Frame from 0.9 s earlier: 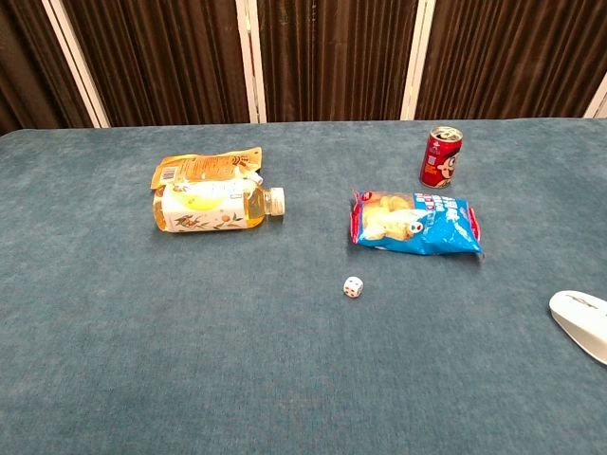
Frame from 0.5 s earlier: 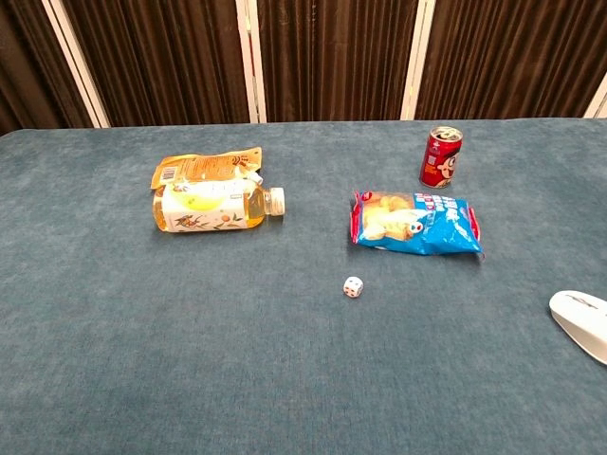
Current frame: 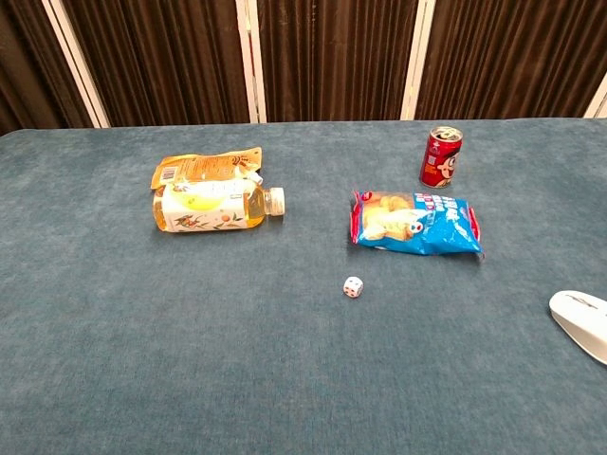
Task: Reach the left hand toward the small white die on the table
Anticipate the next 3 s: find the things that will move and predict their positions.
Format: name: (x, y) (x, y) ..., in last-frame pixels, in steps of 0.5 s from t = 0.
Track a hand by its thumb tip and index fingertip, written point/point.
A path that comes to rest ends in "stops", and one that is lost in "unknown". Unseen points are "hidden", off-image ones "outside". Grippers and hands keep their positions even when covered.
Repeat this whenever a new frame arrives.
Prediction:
small white die: (353, 287) (353, 287) (353, 287) (353, 287) (356, 290) (352, 300) (351, 300)
left robot hand: outside (157, 243)/(221, 188) (274, 299)/(333, 254) (289, 318)/(345, 276) (296, 328)/(351, 284) (271, 333)/(333, 288) (250, 297)/(316, 244)

